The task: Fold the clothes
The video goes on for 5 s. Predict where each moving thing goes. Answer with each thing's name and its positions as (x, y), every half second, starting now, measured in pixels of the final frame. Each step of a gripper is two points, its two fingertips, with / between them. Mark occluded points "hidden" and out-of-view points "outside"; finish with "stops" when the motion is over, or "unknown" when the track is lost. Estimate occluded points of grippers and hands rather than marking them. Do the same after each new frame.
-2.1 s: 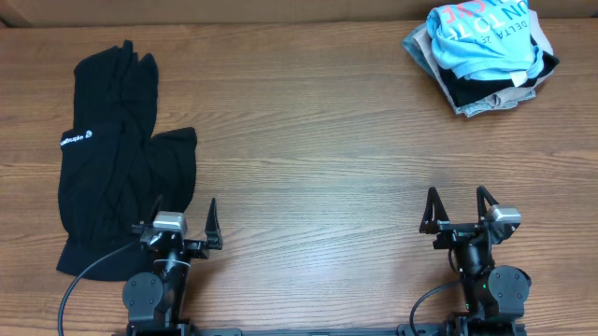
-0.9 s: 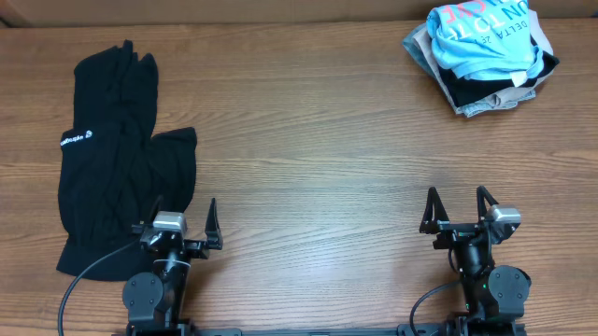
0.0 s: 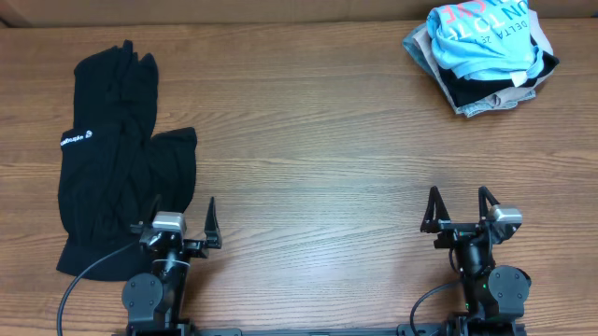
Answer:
black t-shirt: (118, 163) (118, 163) (118, 163) (118, 163) (118, 163) (118, 163) (118, 163) (118, 163) (133, 162) (186, 161) (224, 168)
robot's left gripper: (161, 196)/(212, 200) (153, 193)/(206, 195) (158, 191)/(212, 198) (157, 167)/(211, 177) (165, 103)/(214, 110) (165, 115)/(209, 115) (180, 141)/(210, 140) (183, 161)/(202, 159) (201, 154)/(201, 154) (306, 173)/(307, 173) (338, 153)/(362, 189)
robot's right gripper: (434, 189)/(480, 188) (439, 185)/(486, 185) (432, 187)/(481, 177) (417, 160)/(461, 149) (372, 107)/(409, 101) (286, 117)/(317, 107) (286, 129)/(321, 123) (300, 130)/(331, 127) (315, 123)/(341, 122) (402, 92)/(427, 101) (445, 94)/(469, 109)

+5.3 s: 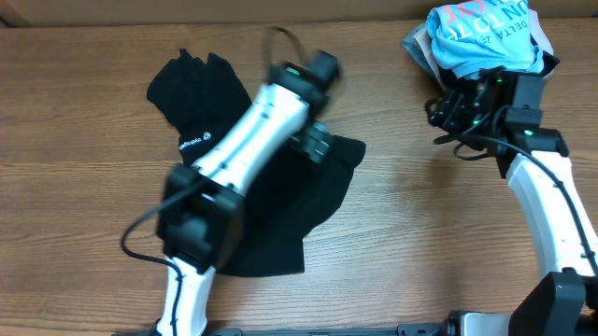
black t-shirt: (249, 173) (249, 173) (249, 173) (249, 173) (246, 172) (228, 170) (207, 172) (207, 172) (207, 172) (216, 170) (233, 167)
robot's left gripper: (276, 136)/(312, 155) (229, 130)/(246, 132) (229, 135)/(243, 137) (237, 129)/(238, 129) (192, 142)/(192, 142) (93, 169)/(94, 169) (63, 194)/(84, 177) (128, 144)/(168, 126) (187, 103)/(228, 99) (200, 99)/(237, 97) (279, 104)/(308, 127)
robot's right gripper: (427, 105)/(451, 119) (364, 119)/(390, 125) (347, 135)/(372, 137) (348, 134)/(373, 136) (349, 135)/(372, 137) (350, 139)/(373, 142) (349, 146)/(372, 146) (349, 121)/(381, 124) (350, 124)/(383, 126) (351, 125)/(385, 127) (368, 112)/(401, 117)

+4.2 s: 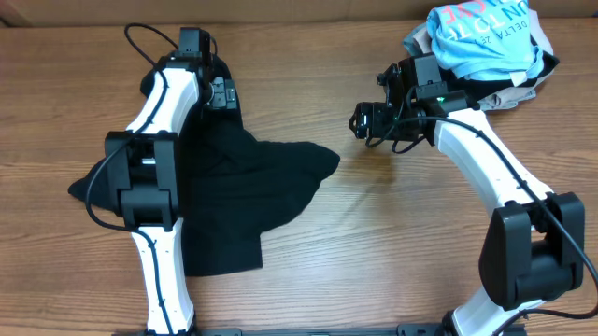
black t-shirt: (207, 172) (224, 169) (241, 166) (244, 165) (244, 165) (244, 165) (244, 165) (245, 165) (258, 164) (274, 163) (269, 153)
robot's left gripper: (189, 106)/(228, 101) (228, 92)/(264, 99) (303, 114)/(326, 145) (284, 126)/(312, 154) (219, 96)/(260, 96) (211, 97)/(252, 94) (208, 98)/(249, 96) (208, 98)/(249, 96) (207, 109)/(248, 109) (211, 150)/(249, 151) (204, 118)/(243, 123)
robot's right gripper: (351, 125)/(384, 127) (353, 123)/(387, 125) (382, 102)/(414, 110) (392, 92)/(424, 100) (350, 61)/(378, 62) (281, 97)/(310, 94) (302, 109)/(316, 108) (318, 109)/(318, 109) (405, 124)/(405, 124) (417, 133)/(421, 135) (403, 123)/(429, 132)

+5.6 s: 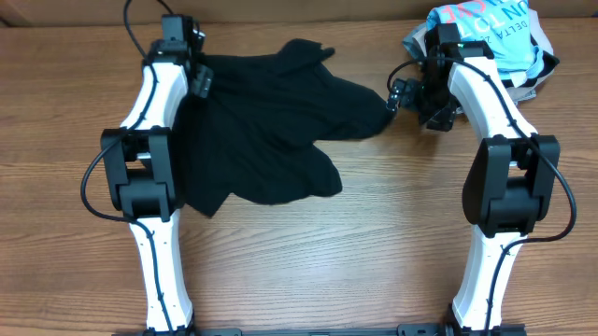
black t-shirt: (254, 122) (254, 122) (254, 122) (254, 122) (250, 122) (245, 122) (239, 121) (239, 121) (239, 121) (239, 121) (251, 127)
robot's left gripper: (157, 68)/(196, 81) (219, 94)/(258, 108) (238, 126)/(277, 139) (243, 165)/(281, 178) (226, 189)/(266, 196) (185, 186)/(228, 185) (134, 194)/(176, 181) (161, 160)/(207, 151) (157, 183)/(204, 169) (153, 177)/(201, 162) (149, 173)/(197, 159)
robot's right gripper: (389, 111)/(427, 125) (385, 110)/(423, 125) (382, 112)/(419, 128) (382, 110)/(418, 127) (381, 109)/(418, 125) (381, 108)/(418, 124) (382, 106)/(417, 122) (383, 103)/(416, 117) (343, 134)/(369, 141) (360, 139)/(367, 141) (394, 163)/(405, 166)

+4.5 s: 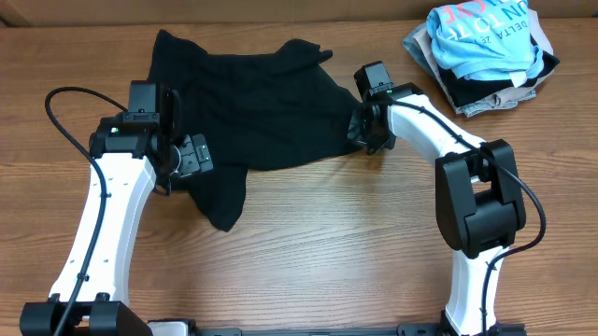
black t-shirt: (239, 121) (251, 127) (263, 133) (263, 133) (263, 133) (263, 133) (263, 133) (263, 133) (263, 128) (266, 122) (272, 117)
robot's left gripper: (153, 177)/(201, 162) (149, 173)/(197, 159) (150, 170)/(198, 156) (162, 179)/(208, 166) (177, 209)/(222, 200) (218, 233)/(262, 232) (229, 247)/(262, 244) (228, 241)/(246, 240) (220, 206)/(220, 206) (172, 103)/(172, 103) (110, 43)/(110, 43)
robot's right gripper: (360, 139)/(367, 141) (394, 163)/(405, 166) (376, 145)/(406, 152) (388, 169)/(413, 179) (398, 167)/(398, 167) (398, 167)/(398, 167) (397, 166)/(398, 166) (398, 166)/(398, 166) (399, 170)/(399, 170) (433, 124)/(433, 124) (464, 101)/(464, 101)

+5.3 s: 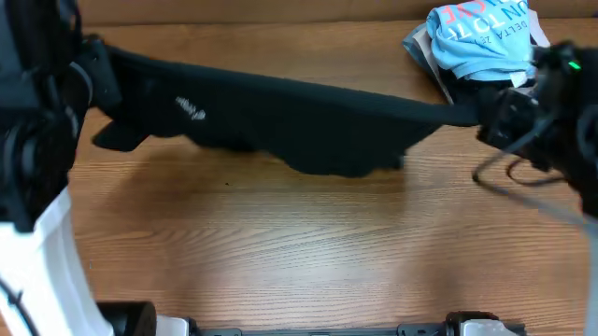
black t-shirt: (276, 114) (276, 72) (276, 29) (277, 22) (279, 66) (281, 111) (285, 130) (285, 128) (285, 123) stops
robot's left gripper: (75, 57)/(75, 57) (21, 76)/(22, 76) outside outside (161, 108)/(161, 108) (173, 168)/(173, 168) (183, 210)/(183, 210) (179, 165)/(180, 165) (186, 136)/(186, 136) (163, 131)/(205, 121) (195, 145)/(235, 142)
robot's right gripper: (483, 112)/(483, 113) (509, 76)/(509, 76) outside (431, 1)/(431, 1) (405, 107)/(405, 107) (396, 181)/(396, 181) (409, 210)/(409, 210) (398, 168)/(399, 168) (394, 141)/(396, 142) (376, 136)/(415, 149) (372, 134)/(413, 143)

